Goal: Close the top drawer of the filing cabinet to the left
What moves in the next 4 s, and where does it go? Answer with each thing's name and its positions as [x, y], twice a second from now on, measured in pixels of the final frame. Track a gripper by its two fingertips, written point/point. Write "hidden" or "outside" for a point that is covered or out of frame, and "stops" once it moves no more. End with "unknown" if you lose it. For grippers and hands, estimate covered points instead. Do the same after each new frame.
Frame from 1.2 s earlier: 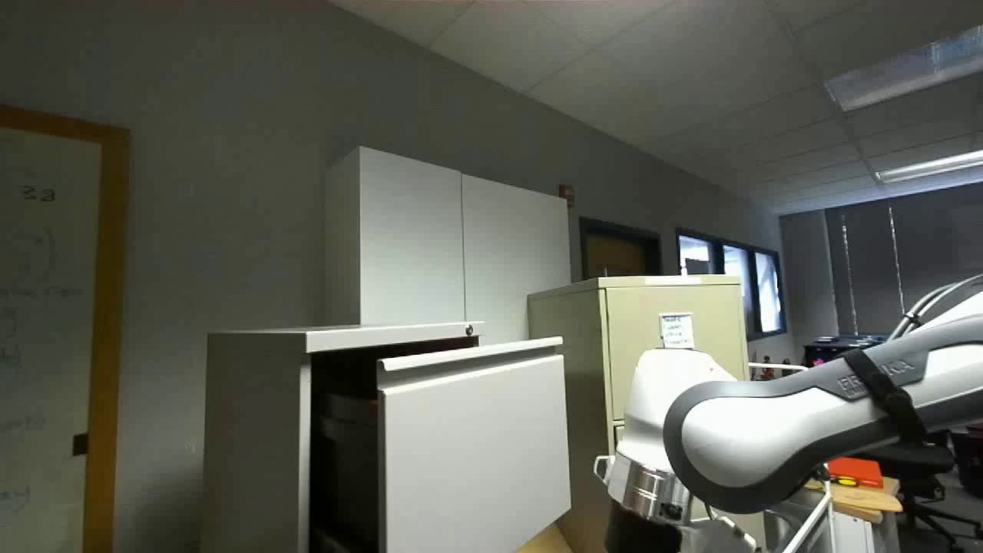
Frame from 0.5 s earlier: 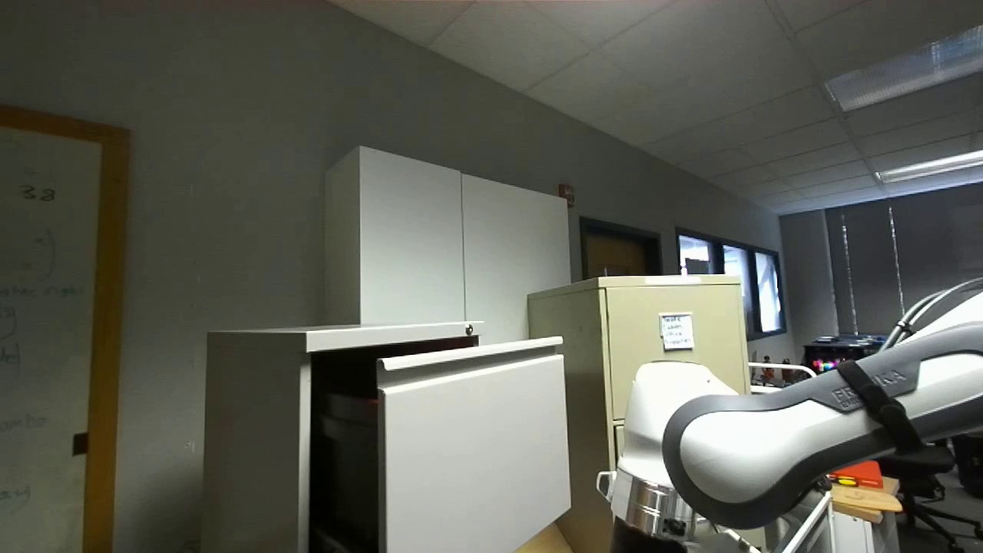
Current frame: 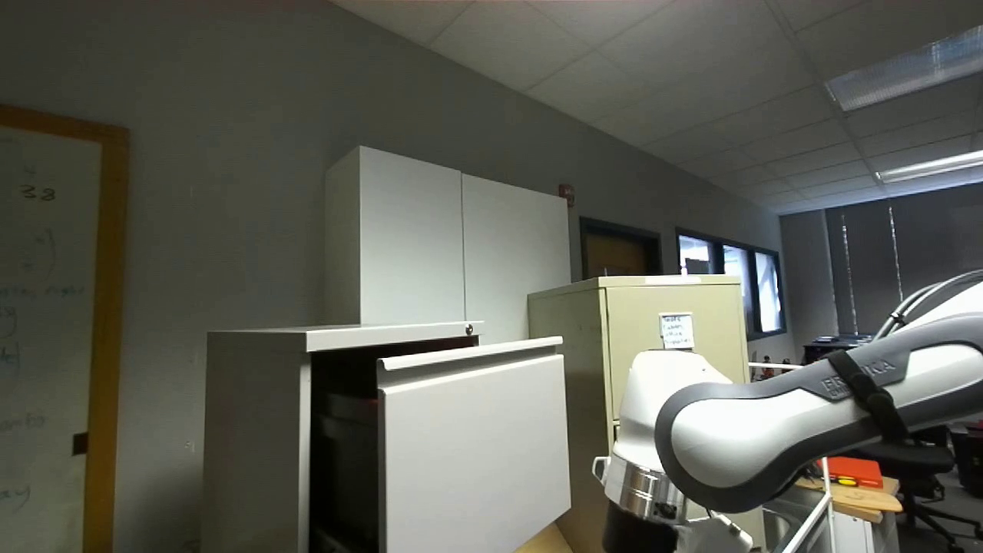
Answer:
light grey cabinet drawer: [458, 450] [458, 450] [458, 450] [457, 450] [455, 449] [454, 449] [440, 446] [418, 443] [397, 440]
gripper: outside outside [545, 477]/[510, 491] [505, 409]/[495, 413] [480, 374]/[480, 374] [456, 362]/[456, 362] [428, 361]/[427, 361] [402, 359]/[402, 359] [378, 365]/[378, 365]

